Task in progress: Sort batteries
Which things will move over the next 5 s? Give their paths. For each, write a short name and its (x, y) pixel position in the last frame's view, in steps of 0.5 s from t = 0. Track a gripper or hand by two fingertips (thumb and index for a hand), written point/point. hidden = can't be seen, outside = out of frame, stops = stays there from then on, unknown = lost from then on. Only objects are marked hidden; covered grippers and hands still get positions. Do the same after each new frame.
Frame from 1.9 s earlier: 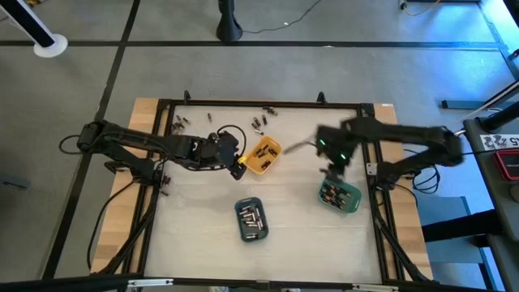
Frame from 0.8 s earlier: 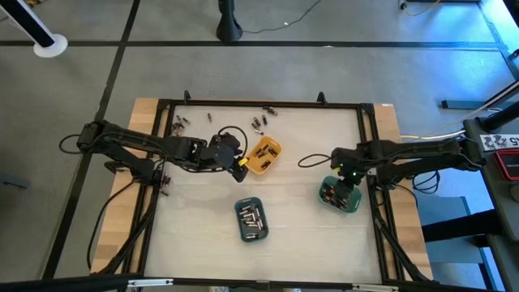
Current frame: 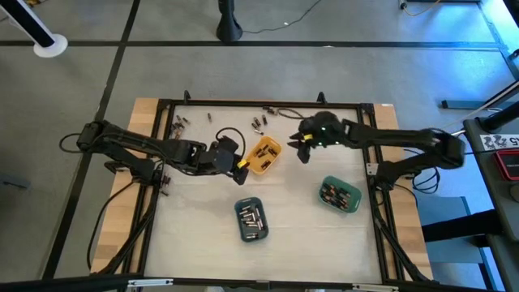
robot's left gripper: (243, 158)/(249, 163) (241, 160)/(247, 166) (241, 156)/(247, 163) (241, 157)/(247, 163) (241, 157)/(247, 163) (238, 156)/(245, 162) (228, 154)/(235, 158) (203, 157)/(211, 160) (199, 164)/(207, 167) (209, 172)/(216, 176) (231, 173)/(237, 178)
robot's right gripper: (288, 145)/(290, 139) (286, 150)/(288, 144) (280, 150)/(283, 145) (276, 150)/(279, 145) (281, 148)/(282, 147) (287, 142)/(287, 141) (265, 152)/(265, 152) (260, 156)/(260, 155) (261, 157)/(262, 153) (264, 146)/(265, 141) (275, 113)/(277, 109)

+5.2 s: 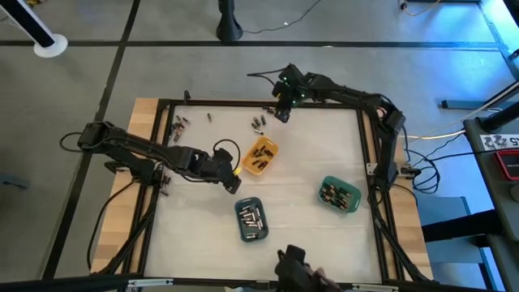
black and copper battery: (272, 111) (272, 111) (272, 111) (271, 112) (278, 120) (297, 138) (316, 156) (325, 176) (329, 192) stops
hand on the right: (308, 274)/(319, 268) (300, 258)/(313, 258) (302, 261)/(311, 256) (304, 263)/(313, 258) (305, 264)/(314, 260) outside outside outside outside outside outside
robot's left gripper: (231, 174)/(237, 178) (231, 172)/(237, 177) (231, 170)/(237, 175) (231, 169)/(237, 174) (231, 170)/(237, 175) (231, 168)/(237, 174) (238, 166)/(244, 172) (245, 160)/(250, 166) stops
robot's right gripper: (275, 111)/(278, 105) (274, 116)/(277, 107) (274, 117)/(276, 110) (276, 119)/(277, 114) (278, 116)/(279, 115) (294, 118)/(294, 116) (321, 154)/(321, 153) (343, 191)/(343, 189) (347, 197)/(348, 194) (345, 197)/(346, 194) (344, 197)/(346, 188)

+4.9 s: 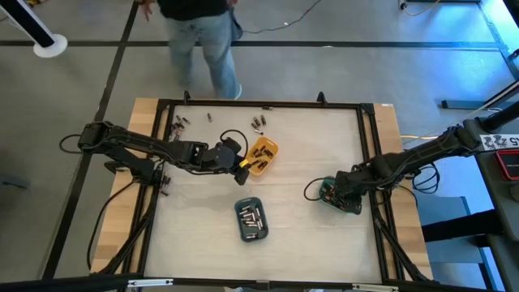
green tray: (340, 195) (340, 195) (340, 194) (338, 193) (337, 191) (323, 172) (326, 147) (331, 142) stops
black and copper battery: (329, 194) (329, 194) (329, 194) (328, 192) (328, 191) (314, 170) (319, 144) (324, 138) stops
robot's right gripper: (346, 201)/(348, 193) (341, 181)/(344, 172) (337, 180)/(340, 171) (334, 182)/(336, 173) (324, 179)/(324, 174) (317, 155)/(317, 155) (330, 135)/(330, 135) (337, 131)/(338, 130) (336, 127)/(341, 124) (309, 126)/(313, 123) (273, 140)/(277, 136)

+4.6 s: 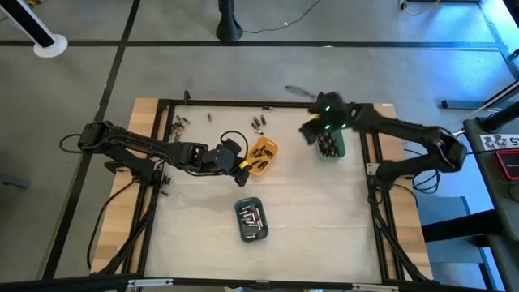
yellow tray: (260, 156) (264, 158) (267, 160) (274, 159) (294, 147) (301, 144) stops
robot's left gripper: (247, 161)/(252, 166) (247, 163)/(252, 168) (244, 165)/(250, 170) (244, 165)/(250, 171) (244, 165)/(250, 171) (244, 165)/(250, 171) (244, 167)/(250, 173) (244, 167)/(250, 173) (244, 166)/(249, 172) (239, 183)/(243, 190) (241, 195)/(244, 203)
robot's right gripper: (300, 130)/(303, 127) (271, 142)/(274, 138) (272, 148)/(274, 143) (279, 150)/(280, 149) (299, 132)/(299, 132) (305, 131)/(305, 131) (304, 130)/(305, 126) (304, 126)/(305, 119) (291, 139)/(291, 132) (276, 182)/(273, 174) (287, 179)/(286, 170)

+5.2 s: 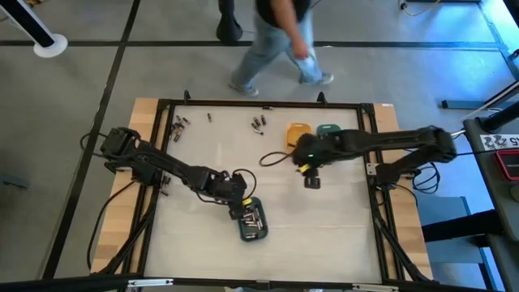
dark blue tray: (251, 219) (252, 216) (257, 183) (264, 168) (270, 151) (274, 146) (279, 144) stops
robot's left gripper: (240, 194)/(244, 201) (249, 197)/(249, 197) (254, 167)/(254, 167) (262, 152)/(262, 152) (269, 137)/(269, 137) (276, 129)/(276, 129) (280, 128)/(280, 128) (280, 130)/(280, 130) (278, 127)/(279, 131) (272, 123)/(273, 130) (256, 125)/(259, 130)
robot's right gripper: (297, 171)/(296, 162) (320, 159)/(323, 151) (323, 161)/(325, 153) (320, 160)/(323, 152) (320, 161)/(323, 153) (320, 161)/(323, 153) (320, 161)/(323, 154) (321, 160)/(323, 153) (323, 161)/(326, 154) (323, 161)/(326, 154) (322, 144)/(327, 139)

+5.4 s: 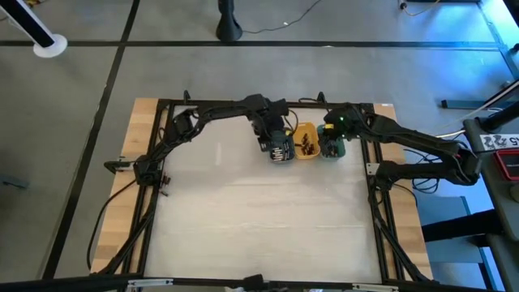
yellow tray: (306, 140) (309, 141) (313, 141) stops
dark blue tray: (281, 144) (285, 143) (288, 143) stops
hand on the left: outside outside outside outside (236, 280)/(224, 270) (242, 276)/(227, 264) (242, 272)/(226, 263) (239, 271)/(224, 261) (242, 273)/(229, 263) (233, 277)/(220, 270) (225, 280)/(213, 276)
robot's left gripper: (264, 138)/(265, 141) (271, 138)/(271, 139) (279, 137)/(279, 137) (261, 136)/(261, 136) (253, 131)/(253, 131) (260, 128)/(260, 130) (263, 126)/(261, 134) (256, 131)/(253, 137) (260, 130)/(257, 137) (250, 129)/(249, 136) (248, 136)/(248, 142)
robot's right gripper: (319, 135)/(324, 130) (318, 136)/(323, 131) (319, 136)/(324, 131) (322, 139)/(327, 134) (322, 139)/(327, 134) (322, 139)/(327, 134) (323, 140)/(328, 135) (323, 140)/(327, 135) (323, 140)/(327, 135) (323, 140)/(328, 135) (323, 148)/(327, 143)

